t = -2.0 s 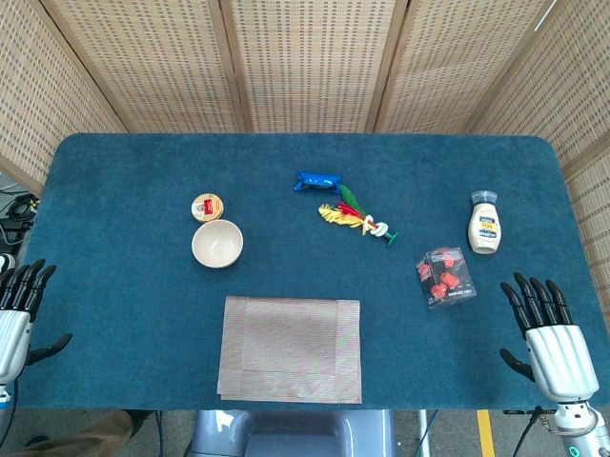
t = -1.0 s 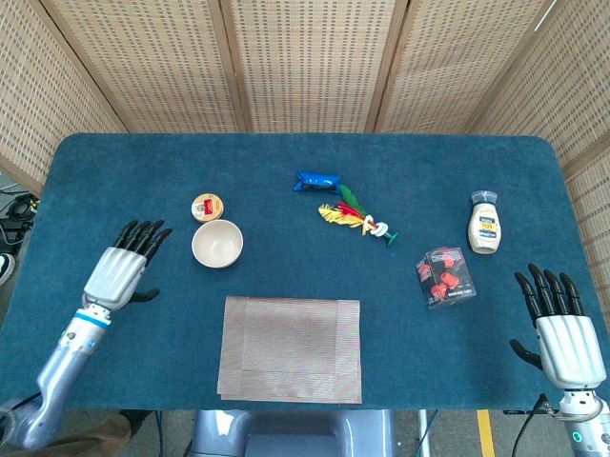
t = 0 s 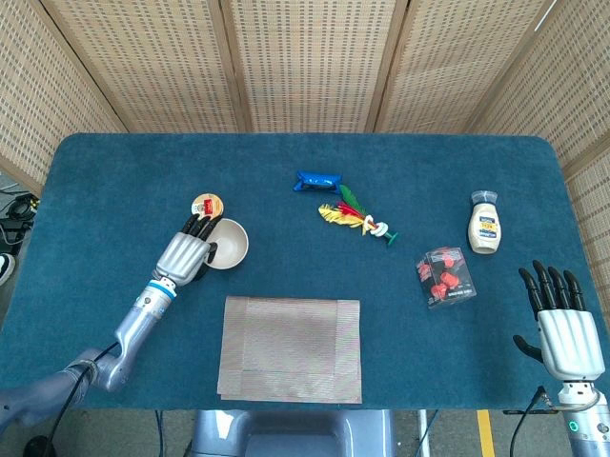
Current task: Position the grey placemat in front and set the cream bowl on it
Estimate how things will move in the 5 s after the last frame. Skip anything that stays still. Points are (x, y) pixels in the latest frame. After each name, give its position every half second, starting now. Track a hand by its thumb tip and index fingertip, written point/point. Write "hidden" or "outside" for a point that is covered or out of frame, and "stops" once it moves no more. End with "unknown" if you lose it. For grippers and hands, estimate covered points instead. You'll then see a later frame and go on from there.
cream bowl: (223, 244) (181, 222) (131, 229) (112, 241) stops
left robot hand: (204, 269)/(211, 261) (163, 254)/(170, 242) (123, 261)/(126, 233) (125, 274)/(127, 216) (170, 313)/(190, 275) (204, 375)/(228, 357) (209, 386)/(234, 371) (216, 388)/(237, 378) (222, 388)/(242, 378) (225, 386)/(243, 375) (226, 385)/(240, 376)
right robot hand: (515, 336)/(520, 269) (512, 338)/(517, 271) (505, 341)/(510, 274) (505, 340)/(509, 274) (506, 340)/(510, 274) (507, 339)/(513, 272) stops

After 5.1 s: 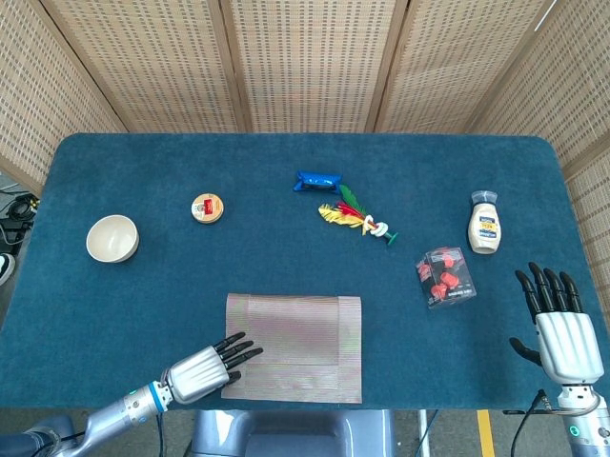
grey placemat: (293, 348) (296, 345) (294, 332) (290, 298) (279, 296) stops
left robot hand: (226, 385)/(239, 376) (232, 377)/(244, 367) (231, 315)/(239, 303) (210, 238)/(214, 223) (189, 230)/(184, 181) (148, 246)/(131, 178) (105, 292)/(82, 222) (95, 307)/(74, 236) stops
right robot hand: (511, 339)/(517, 271) (511, 339)/(518, 271) (510, 338)/(516, 271) (509, 338)/(515, 271) (501, 342)/(501, 276) (464, 356)/(443, 298) (406, 370)/(362, 328) (372, 368)/(324, 333) (365, 364)/(318, 329) (363, 362)/(322, 333) (358, 358)/(317, 328)

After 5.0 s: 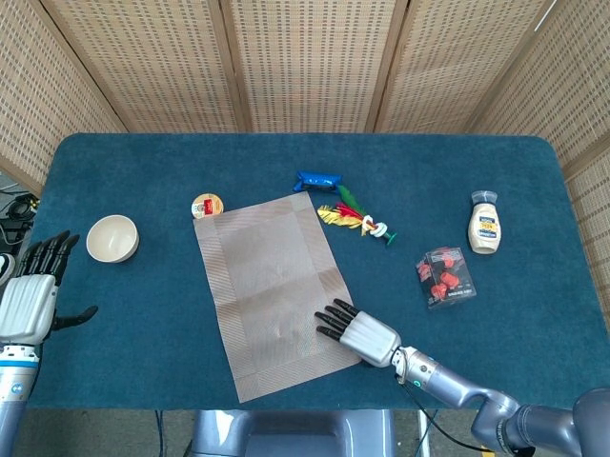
grey placemat: (279, 296) (275, 293) (281, 307) (310, 311) (334, 287) (345, 259) stops
left robot hand: (97, 308)/(79, 235) (98, 308)/(80, 236) (100, 308)/(83, 236) (101, 308)/(83, 236) (99, 306)/(82, 235) (98, 304)/(82, 234) (108, 307)/(96, 237) (137, 311)/(143, 247) (190, 302)/(219, 254) (220, 296)/(256, 260) (238, 298)/(274, 265)
right robot hand: (358, 358)/(317, 328) (347, 347)/(313, 323) (337, 348)/(324, 335) (364, 352)/(331, 331) (376, 295)/(335, 271) (380, 222)/(347, 196) (422, 216)/(405, 168) (476, 301)/(470, 234) (492, 336)/(496, 270) (496, 332)/(503, 266) (495, 331)/(504, 265)

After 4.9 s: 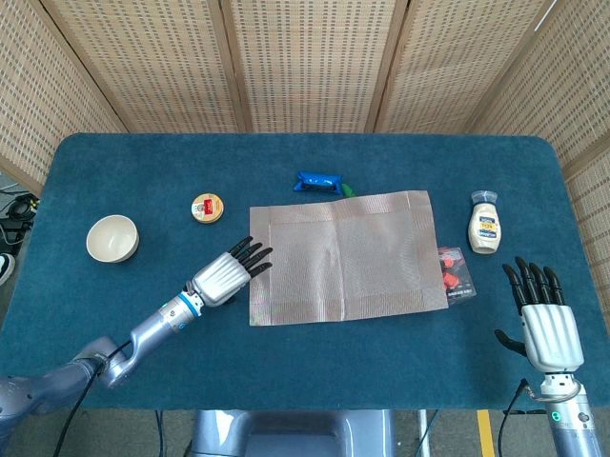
grey placemat: (346, 259) (346, 259) (350, 256) (350, 256) (345, 258) (315, 285) (291, 300) (282, 305) (279, 305) stops
left robot hand: (234, 299)/(272, 265) (252, 295)/(285, 268) (257, 295)/(290, 272) (264, 293)/(282, 281) (273, 307)/(287, 298) (247, 340)/(262, 332) (212, 343)/(227, 334) (201, 343)/(214, 333) (196, 339)/(210, 329) (177, 328)/(209, 300) (122, 294)/(138, 240)
right robot hand: (496, 331)/(504, 265) (494, 331)/(502, 265) (493, 331)/(502, 265) (492, 332)/(500, 266) (493, 332)/(502, 266) (494, 334)/(502, 268) (490, 337)/(498, 270) (488, 338)/(496, 271) stops

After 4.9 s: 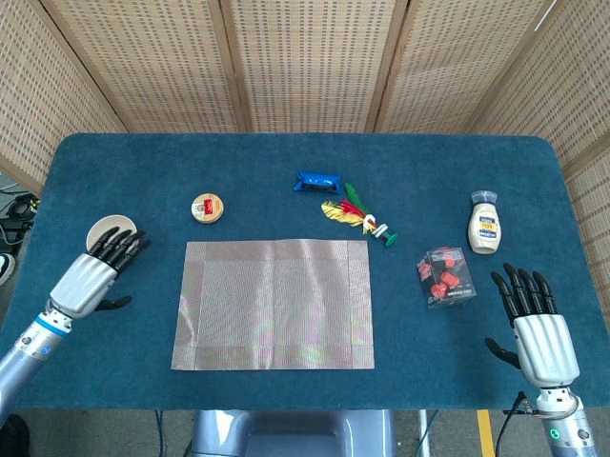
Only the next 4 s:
cream bowl: (112, 239) (112, 239) (113, 237) (117, 227) (178, 247) (252, 282) (275, 294) stops
left robot hand: (131, 298)/(150, 242) (89, 277)/(91, 233) (102, 263)/(104, 242) (108, 257)/(109, 244) (163, 275)/(166, 267) (229, 306)/(234, 300) (252, 316)/(258, 307) (246, 315)/(261, 287) (225, 299)/(249, 240)
right robot hand: (486, 340)/(492, 273) (485, 340)/(491, 273) (485, 340)/(492, 273) (487, 338)/(494, 272) (491, 337)/(501, 270) (495, 335)/(507, 267) (497, 334)/(509, 266) stops

